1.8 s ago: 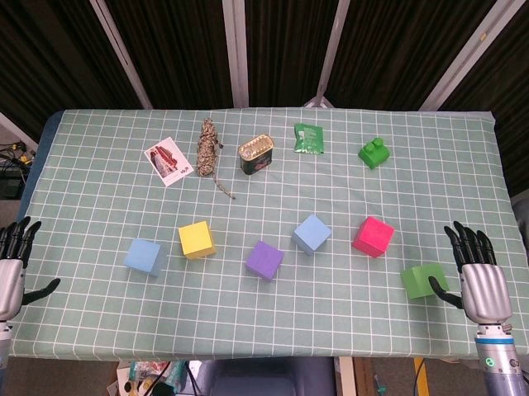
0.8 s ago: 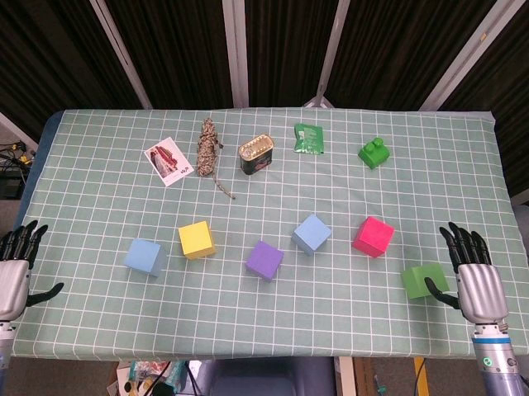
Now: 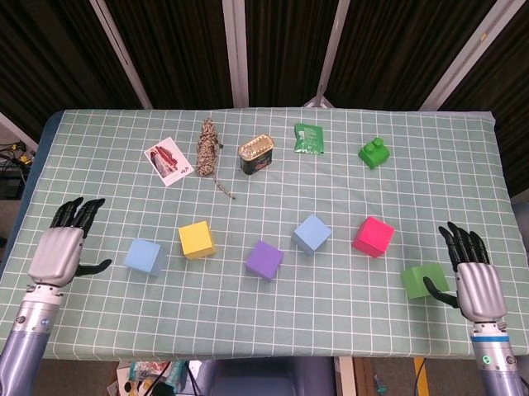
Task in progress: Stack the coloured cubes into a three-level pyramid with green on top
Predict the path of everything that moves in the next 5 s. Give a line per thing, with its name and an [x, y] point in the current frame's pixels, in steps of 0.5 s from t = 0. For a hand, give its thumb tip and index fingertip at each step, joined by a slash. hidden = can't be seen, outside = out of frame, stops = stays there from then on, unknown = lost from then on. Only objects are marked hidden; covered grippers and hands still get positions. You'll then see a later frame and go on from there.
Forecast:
yellow cube: [197, 240] [197, 240] [197, 240] [199, 241] [201, 239] [202, 238] [206, 234] [221, 237] [232, 230] [235, 226] [233, 223]
left hand: [111, 262]/[104, 200] [161, 255]/[164, 196] [183, 253]/[186, 198] [191, 254]/[194, 201] [193, 256]/[196, 202] [195, 257]/[196, 203] [203, 251]/[204, 202] [216, 253]/[224, 207] [225, 245]/[242, 201] [228, 239]/[246, 197] [224, 238]/[243, 195]

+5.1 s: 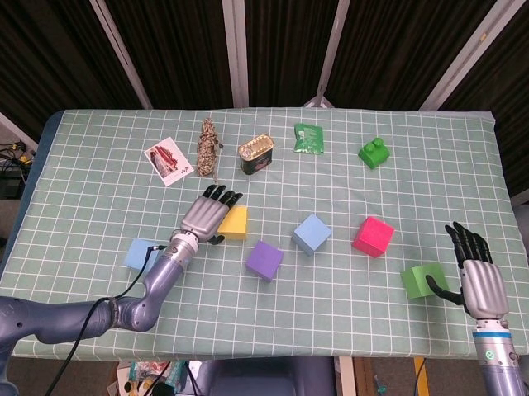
purple cube: [264, 261] [264, 261] [264, 261] [264, 261] [264, 261] [264, 261] [264, 261] [264, 261] [264, 261] [266, 258] [271, 253]
left hand: [223, 238]/[242, 195] [211, 239]/[228, 188] [171, 239]/[175, 181] [100, 254]/[82, 191] [98, 249]/[76, 186] [89, 247]/[64, 184] [93, 246]/[69, 183] stops
right hand: [427, 276]/[446, 226] [427, 277]/[446, 226] [428, 277]/[446, 228] [415, 274]/[431, 219] [344, 271]/[338, 210] [303, 267]/[286, 213] [274, 279]/[259, 223] [263, 288]/[250, 233] [260, 282]/[250, 228] [262, 276]/[254, 222] [273, 269]/[265, 218]

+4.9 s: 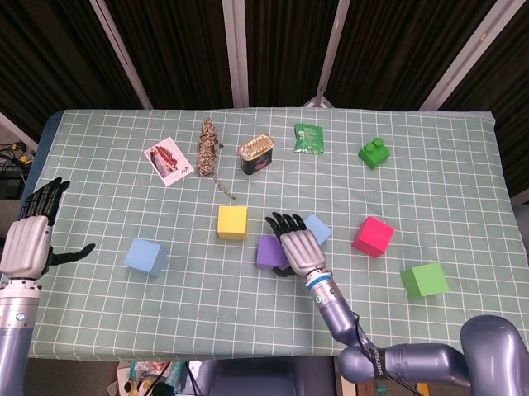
purple cube: [271, 252] [273, 253] [274, 254] [274, 251] [274, 239] [274, 229] [270, 226] [268, 224] [264, 224] stops
right hand: [274, 269]/[265, 218] [270, 270]/[262, 219] [268, 270]/[261, 219] [269, 265]/[263, 214] [269, 254]/[263, 202] [268, 242]/[262, 193] [265, 239]/[260, 190] [262, 238]/[257, 188] [259, 237]/[254, 188] stops

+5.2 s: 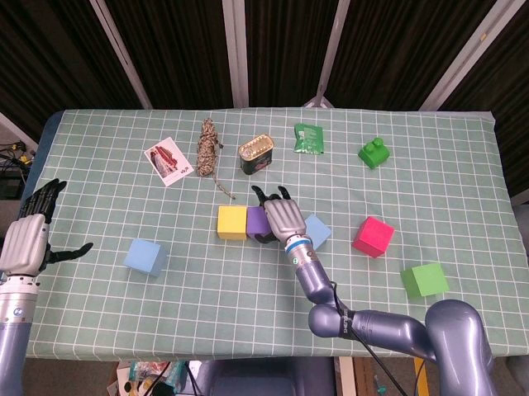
light blue cube: [312, 234] [312, 234] [312, 234] [312, 234] [312, 234] [312, 234] [312, 234] [318, 232] [323, 225] stops
right hand: [255, 236]/[252, 186] [256, 236]/[253, 187] [257, 239]/[253, 191] [259, 241]/[254, 193] [271, 241]/[265, 191] [292, 244]/[291, 193] [296, 248]/[297, 198] [313, 246]/[316, 199] [325, 239]/[331, 193] [328, 238]/[333, 191] [322, 234]/[323, 187]

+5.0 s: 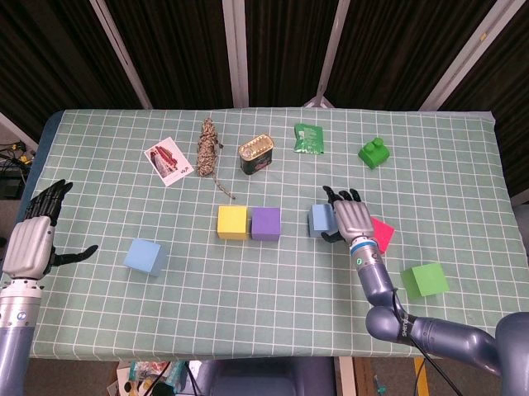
light blue cube: [324, 221] [319, 222] [312, 226] [305, 228] [303, 227] [302, 226] stops
right hand: [322, 234]/[323, 187] [318, 236]/[318, 187] [311, 240]/[312, 191] [303, 242]/[304, 193] [300, 240]/[301, 191] [298, 239]/[300, 191] [296, 239]/[298, 191] [294, 239]/[297, 191] [295, 240]/[297, 192] [299, 244]/[299, 195] [314, 240]/[316, 191]

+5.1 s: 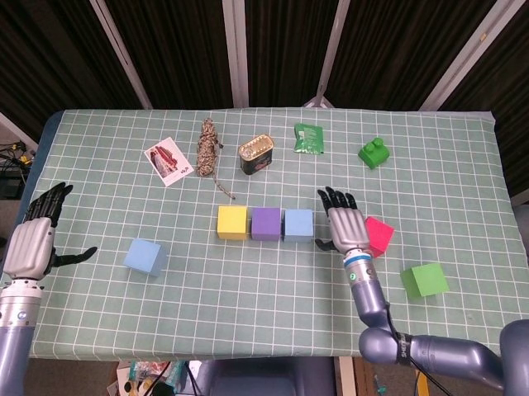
left hand: [96, 248]/[72, 186] [104, 246]/[87, 187] [138, 241]/[139, 188] [171, 245]/[182, 196] [191, 254]/[204, 207] [204, 260]/[218, 212] [208, 262]/[221, 215] [207, 264]/[221, 218] [208, 265]/[222, 218] [210, 266]/[224, 220] [200, 257]/[213, 209]
right hand: [316, 240]/[318, 191] [360, 242]/[370, 191] [358, 240]/[371, 186] [352, 238]/[367, 183] [354, 236]/[370, 182] [357, 234]/[373, 180] [358, 234]/[374, 180] [357, 235]/[374, 181] stops

